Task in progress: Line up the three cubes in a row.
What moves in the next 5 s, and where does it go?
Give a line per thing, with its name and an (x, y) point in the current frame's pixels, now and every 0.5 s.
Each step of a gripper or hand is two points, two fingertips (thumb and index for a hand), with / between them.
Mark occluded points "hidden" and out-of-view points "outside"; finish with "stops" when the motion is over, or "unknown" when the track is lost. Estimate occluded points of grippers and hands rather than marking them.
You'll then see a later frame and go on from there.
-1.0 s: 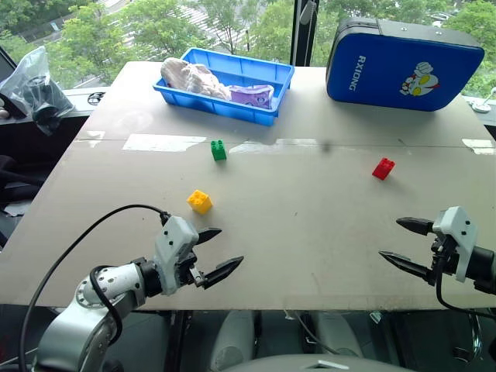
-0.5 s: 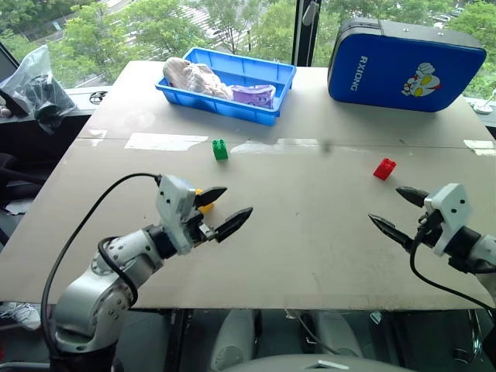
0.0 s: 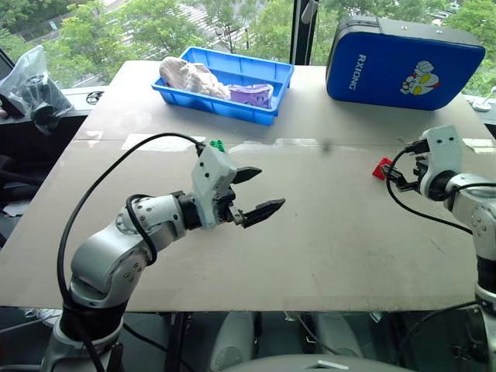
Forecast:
red toy block: (384, 169) (384, 169) hidden hidden (332, 188) (336, 198) (335, 204) (334, 206) (336, 207) stops
left gripper: (262, 170)/(285, 200) (268, 172)/(290, 203) (270, 172)/(291, 204) (266, 177)/(287, 210) (248, 203)/(267, 236) (245, 212)/(263, 247) (245, 212)/(263, 248) (244, 212)/(263, 248) (224, 182)/(247, 202) (204, 151)/(231, 156) (206, 152)/(234, 154)
right gripper: (409, 157)/(382, 168) (405, 165)/(376, 170) (395, 167)/(375, 169) (382, 168)/(368, 172) (343, 177)/(338, 193) (336, 189)/(336, 208) (333, 193)/(337, 215) (329, 192)/(336, 220) (353, 181)/(346, 215) (377, 170)/(355, 210) (387, 169)/(362, 213)
human hand: outside outside outside (25, 147)/(45, 152) outside outside outside (5, 186)/(2, 196) (8, 185)/(2, 194) stops

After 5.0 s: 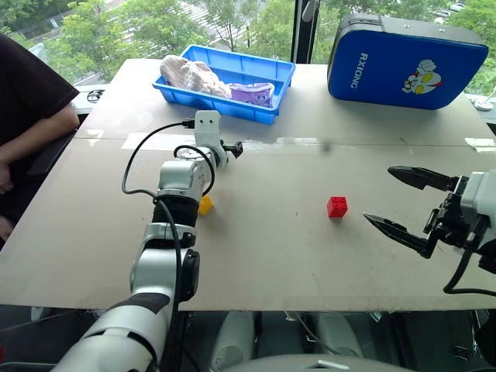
green toy block: hidden (221, 148) (257, 155) (273, 204) (279, 205) (284, 204) stops
yellow toy block: (201, 202) (201, 202) (201, 202) (201, 202) (201, 202) (201, 202) (201, 202) (201, 202) (200, 202) (221, 195) (235, 199)
left gripper: (206, 152)/(234, 154) (213, 150)/(229, 153) (260, 154)/(267, 162) (275, 196)/(278, 214) (281, 197)/(283, 215) (276, 191)/(280, 210) (223, 165)/(237, 189) (191, 185)/(213, 199) (196, 192)/(211, 202) (222, 186)/(229, 202) (239, 188)/(240, 207)
right gripper: (387, 169)/(362, 213) (391, 167)/(367, 212) (390, 181)/(369, 226) (394, 200)/(377, 243) (393, 203)/(377, 245) (392, 202)/(376, 244) (385, 202)/(371, 246) (375, 206)/(361, 250) (375, 210)/(362, 254) (377, 213)/(363, 257) (379, 214)/(365, 259)

